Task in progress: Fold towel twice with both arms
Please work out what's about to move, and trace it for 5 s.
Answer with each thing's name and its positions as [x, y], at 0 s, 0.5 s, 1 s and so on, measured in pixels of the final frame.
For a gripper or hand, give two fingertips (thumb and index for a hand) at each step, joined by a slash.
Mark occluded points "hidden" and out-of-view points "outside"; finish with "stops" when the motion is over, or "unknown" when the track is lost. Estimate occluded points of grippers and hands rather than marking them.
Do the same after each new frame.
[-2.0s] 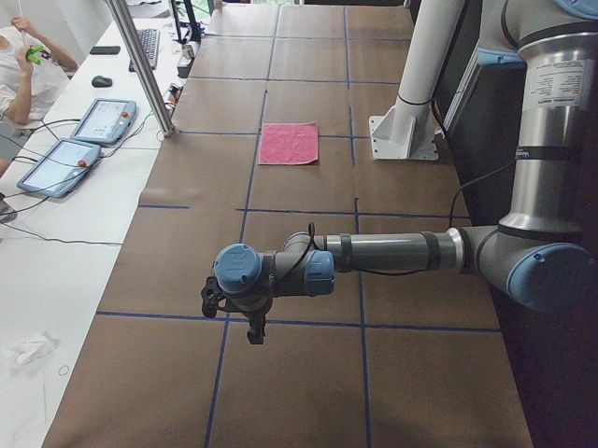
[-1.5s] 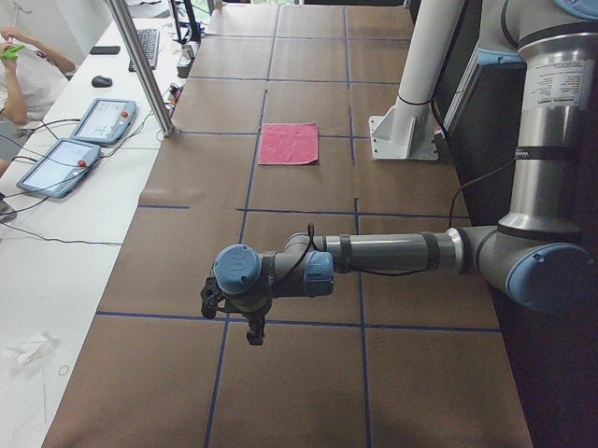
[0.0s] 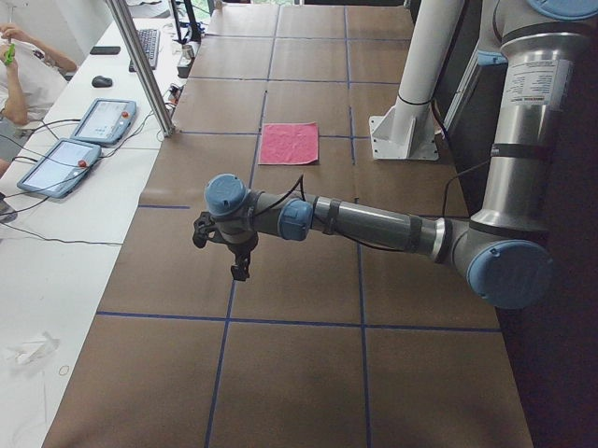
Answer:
hand on the right: [7, 35]/[1, 30] [13, 27]/[6, 23] [19, 21]/[12, 17] [24, 17]/[18, 12] stops
robot's left gripper: [246, 276]/[254, 246] [255, 212]/[259, 189] [278, 176]/[277, 159] [299, 169]/[292, 153] [317, 167]/[309, 151] [319, 167]/[314, 155] [318, 165]/[315, 157] [316, 165]/[313, 158] [313, 163]/[313, 162] stops
robot's right gripper: outside outside outside [286, 4]/outside [285, 17]/[286, 11] [284, 25]/[286, 19] [284, 28]/[286, 22] [284, 28]/[286, 22] [284, 29]/[286, 22] [284, 34]/[287, 27] [288, 63]/[294, 55]

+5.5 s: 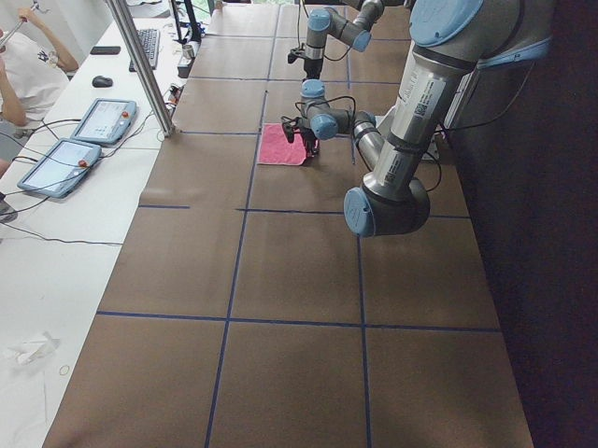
pink and grey towel: [285, 144] [285, 144] [285, 144] [285, 143] [284, 143] [283, 143] [281, 142] [279, 142] [277, 142] stops
robot's left gripper: [309, 159]/[309, 159] [308, 159]/[308, 158] [309, 159]/[309, 158] [309, 159]/[309, 158] [309, 159]/[309, 159] [305, 157]/[305, 157] [301, 153]/[301, 153] [295, 148]/[295, 148] [286, 149]/[285, 148] [277, 153]/[276, 153] [272, 155]/[271, 155]
robot's right gripper: [305, 101]/[312, 92] [309, 121]/[316, 112] [313, 127]/[319, 119] [317, 128]/[320, 122] [318, 126]/[319, 125] [312, 122]/[312, 122] [300, 116]/[300, 116] [290, 116]/[290, 116] [279, 120]/[279, 120] [272, 118]/[272, 118] [268, 119]/[268, 119]

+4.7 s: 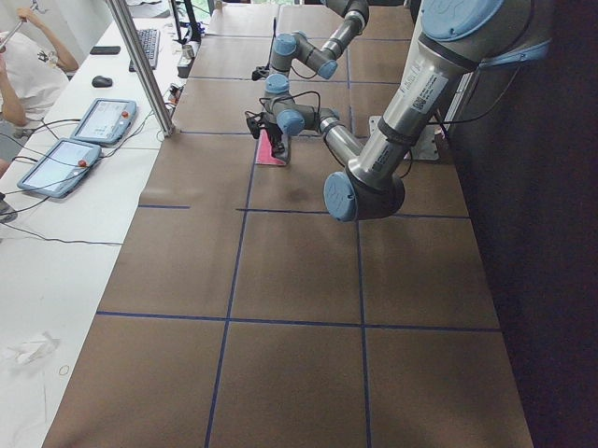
hand on the right: [22, 17]/[18, 12] [22, 17]/[18, 12] [22, 17]/[18, 12] [22, 17]/[17, 12] [22, 17]/[17, 12] [25, 17]/[20, 12] [27, 17]/[22, 12] [30, 18]/[25, 13] [33, 21]/[29, 17] [38, 25]/[34, 22] [44, 28]/[39, 27]
robot's left gripper: [274, 154]/[274, 154] [270, 155]/[270, 155] [265, 156]/[265, 156] [263, 157]/[260, 151] [261, 160]/[252, 144] [278, 163]/[268, 149] [285, 163]/[278, 155] [284, 165]/[277, 158] [283, 165]/[277, 159] [279, 158]/[279, 158] [274, 131]/[274, 131]
robot's right gripper: [270, 119]/[270, 119] [267, 118]/[267, 118] [266, 118]/[266, 117] [262, 117]/[265, 115] [254, 112]/[264, 105] [249, 100]/[260, 91] [249, 93]/[259, 84] [249, 92]/[259, 83] [250, 91]/[260, 82] [249, 88]/[259, 79] [259, 74]/[267, 65]

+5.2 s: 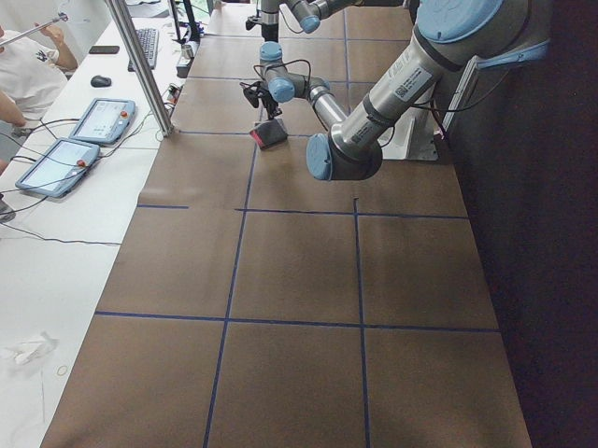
hand on the left: [1, 46]/[3, 50] [2, 45]/[4, 50] [2, 44]/[4, 49] [2, 43]/[5, 48] [2, 42]/[4, 48] [1, 43]/[3, 48] [3, 48]/[6, 53] [5, 56]/[10, 61] [4, 55]/[8, 61] [14, 55]/[20, 60] [25, 54]/[33, 58]
hand on the right: [46, 30]/[41, 29] [46, 28]/[40, 27] [45, 28]/[40, 26] [45, 27]/[39, 25] [44, 26]/[38, 24] [42, 25]/[37, 23] [42, 31]/[36, 29] [41, 41]/[36, 39] [37, 45]/[30, 44] [35, 34]/[28, 32] [33, 22]/[27, 18]
robot's left gripper: [272, 121]/[272, 120] [275, 113]/[275, 113] [280, 115]/[277, 109] [279, 116]/[269, 102] [276, 137]/[266, 120] [266, 185]/[263, 163] [258, 271]/[260, 242] [276, 330]/[279, 295] [283, 348]/[284, 311] stops
robot's right gripper: [266, 67]/[273, 59] [275, 60]/[280, 51] [274, 59]/[280, 50] [272, 54]/[278, 46] [277, 37]/[280, 27] [289, 9]/[289, 0] outside outside stops

